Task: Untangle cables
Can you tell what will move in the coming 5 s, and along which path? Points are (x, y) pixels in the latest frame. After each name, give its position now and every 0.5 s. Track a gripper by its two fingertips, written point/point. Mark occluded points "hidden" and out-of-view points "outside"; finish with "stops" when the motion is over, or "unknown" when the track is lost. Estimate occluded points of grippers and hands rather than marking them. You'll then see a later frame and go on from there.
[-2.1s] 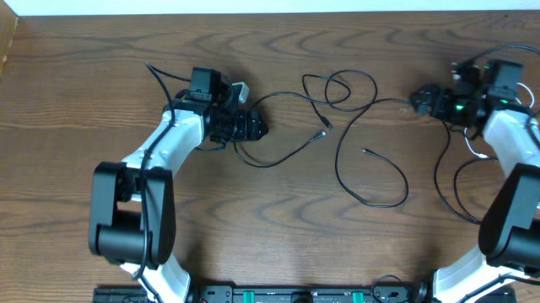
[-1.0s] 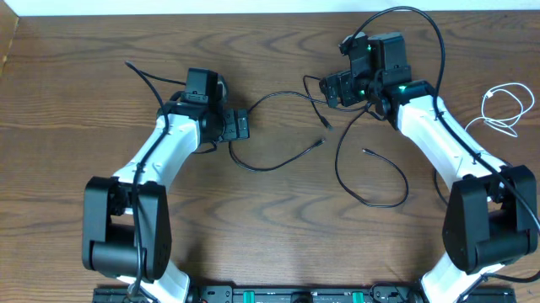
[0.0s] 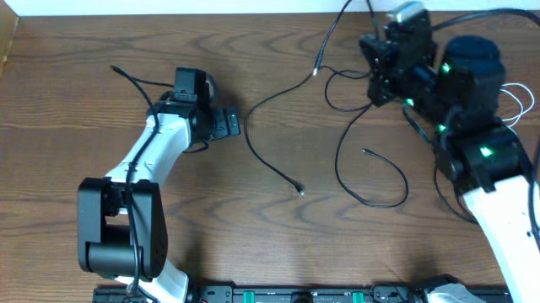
short black cable: (304, 80) (325, 118) (272, 130) (257, 137) (257, 139) (257, 139) (266, 142) (278, 152) (282, 165) (307, 154) (350, 130)
robot's left gripper: (201, 133)/(237, 125) (198, 134)/(233, 124) (198, 134)/(233, 124) (197, 134)/(232, 124) (177, 137)/(211, 122) (192, 141)/(212, 131) (225, 145)/(226, 145) (251, 133)/(252, 133) (254, 129)/(254, 128) (243, 136)/(259, 123) (229, 139)/(251, 126)
robot's right gripper: (363, 43)/(363, 43) (366, 70)/(366, 70) (294, 120)/(294, 120) (263, 162)/(275, 150) (250, 156)/(277, 137) (248, 152)/(276, 140) (239, 154)/(265, 144) (239, 157)/(264, 146) (242, 156)/(243, 156) (251, 146)/(251, 146) (341, 72)/(341, 72)

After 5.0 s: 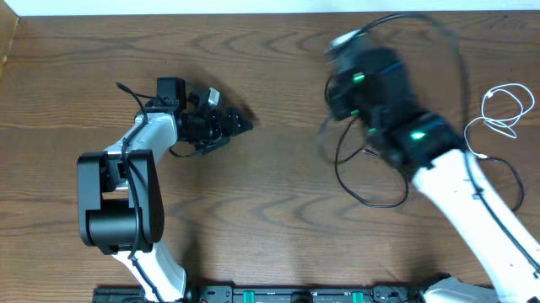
short black cable: (350, 130) (460, 122) (498, 150) (521, 149) (519, 138) (505, 141) stops
long black cable: (418, 156) (418, 156) (418, 156) (418, 156) (418, 156) (418, 156) (418, 156) (402, 154) (386, 152) stops
robot's right gripper: (341, 72)/(341, 72) (492, 69)/(492, 69) (534, 127)/(534, 128) outside outside outside (462, 101)/(493, 125) (392, 145)/(418, 155) (348, 132)/(362, 132) (339, 121)/(374, 122) (328, 109)/(361, 118)

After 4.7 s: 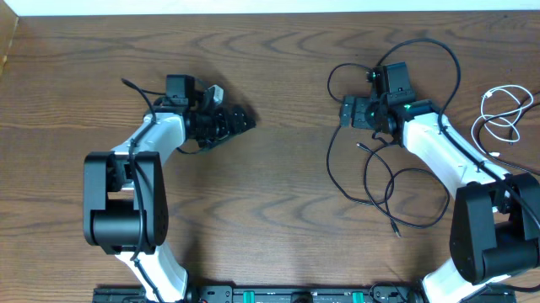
long black cable: (382, 151) (382, 151) (382, 151) (382, 151) (382, 151) (376, 143) (373, 140) (373, 139) (373, 138) (375, 136) (382, 134)
robot's right gripper: (343, 111)/(379, 116) (327, 117)/(360, 129) (358, 102)/(395, 125) (349, 131)/(377, 157) (347, 130)/(372, 155) (340, 111)/(363, 135) (338, 125)/(367, 141) (329, 137)/(359, 149) (314, 147)/(343, 153) (332, 160)/(336, 160) (355, 151)/(355, 151)

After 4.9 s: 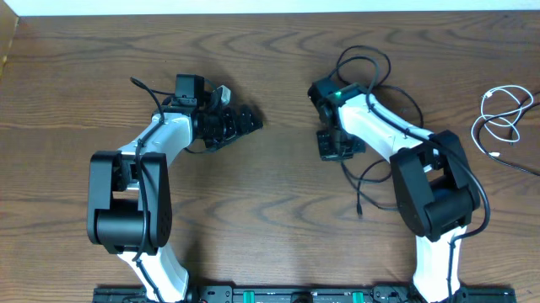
long black cable: (376, 135) (403, 129) (431, 124) (452, 120) stops
robot's right gripper: (343, 156)/(343, 156) (412, 140)/(414, 140) (432, 141)/(457, 148) (427, 105)/(468, 116) (427, 104)/(468, 116) (427, 104)/(468, 116) (427, 104)/(468, 116) (427, 104)/(468, 116) (419, 88)/(462, 97) (413, 60)/(465, 69) (470, 65)/(538, 78)

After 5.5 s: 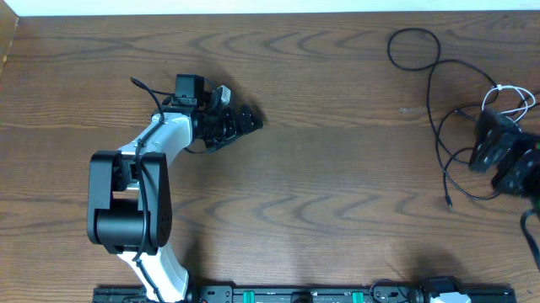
robot's right gripper: (480, 119)/outside (474, 152)/outside (451, 164)/(508, 173) (439, 185)/(491, 193) (452, 166)/(505, 171) (439, 155)/(488, 158) (410, 165)/(453, 171) (410, 165)/(453, 171) (405, 167)/(451, 169) (400, 170)/(449, 166) (400, 170)/(450, 166)

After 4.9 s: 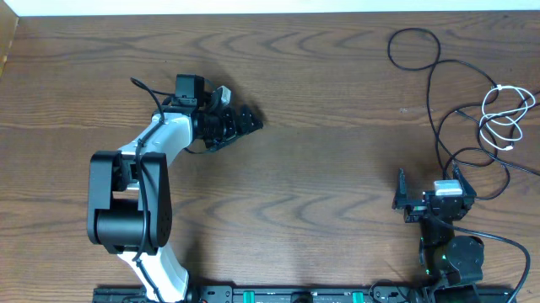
robot's left gripper: (236, 138)/(262, 125) (236, 138)/(262, 125) (236, 138)/(262, 125) (236, 138)/(262, 125) (236, 138)/(262, 125) (226, 133)/(254, 122) (198, 103)/(235, 104) (196, 143)/(232, 153) (193, 168)/(229, 176) (192, 174)/(229, 182) (192, 181)/(228, 188)

